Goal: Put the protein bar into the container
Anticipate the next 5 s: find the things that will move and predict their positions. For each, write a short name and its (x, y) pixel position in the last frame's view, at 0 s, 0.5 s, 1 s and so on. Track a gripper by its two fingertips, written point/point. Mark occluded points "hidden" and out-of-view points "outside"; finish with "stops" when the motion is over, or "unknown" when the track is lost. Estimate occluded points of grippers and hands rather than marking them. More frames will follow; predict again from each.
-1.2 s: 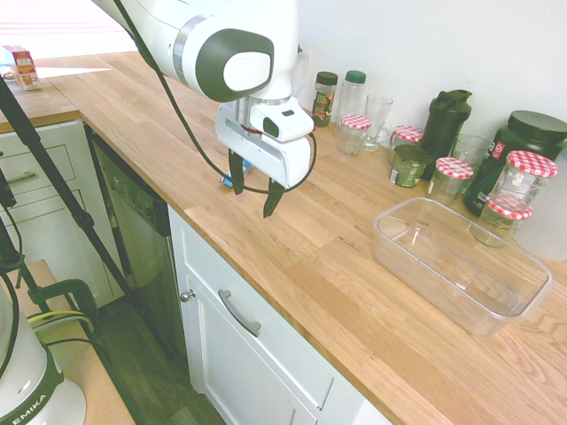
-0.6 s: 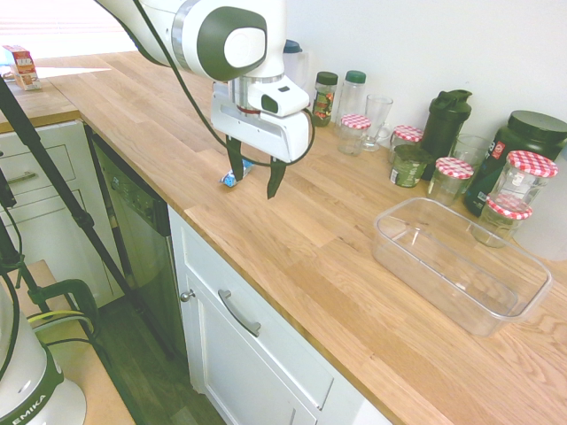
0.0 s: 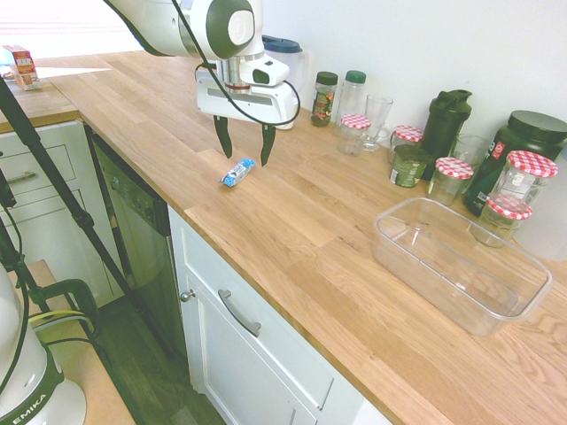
blue and white protein bar: (237, 173) (237, 173) (237, 173) (237, 173) (237, 173) (240, 174) (258, 163) (301, 150) (358, 178) (392, 220) (400, 235)
gripper: (265, 162)/(233, 154) (262, 163)/(231, 157) (259, 169)/(229, 163) (260, 173)/(231, 167) (257, 174)/(231, 166) (253, 173)/(241, 170) (259, 172)/(253, 170) (311, 142)/(306, 140) (380, 175)/(373, 172) (409, 215)/(403, 211) (409, 238)/(403, 234)

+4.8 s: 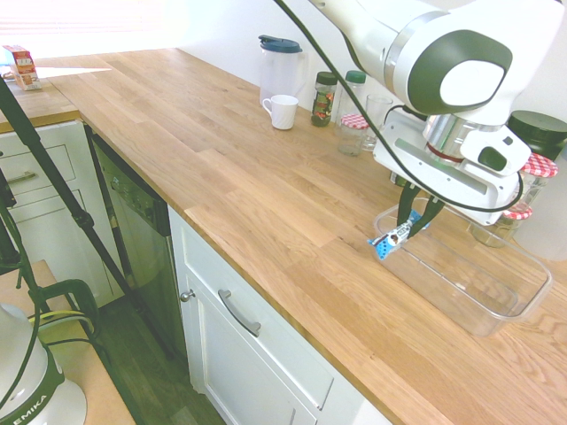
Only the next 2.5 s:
blue and white protein bar: (398, 235) (403, 236) (413, 237) (420, 238) (419, 246) (421, 252)
gripper: (410, 232)/(405, 228) (409, 240)/(403, 236) (423, 240)/(417, 236) (428, 239)/(423, 235) (426, 249)/(420, 245) (428, 254)/(423, 251)

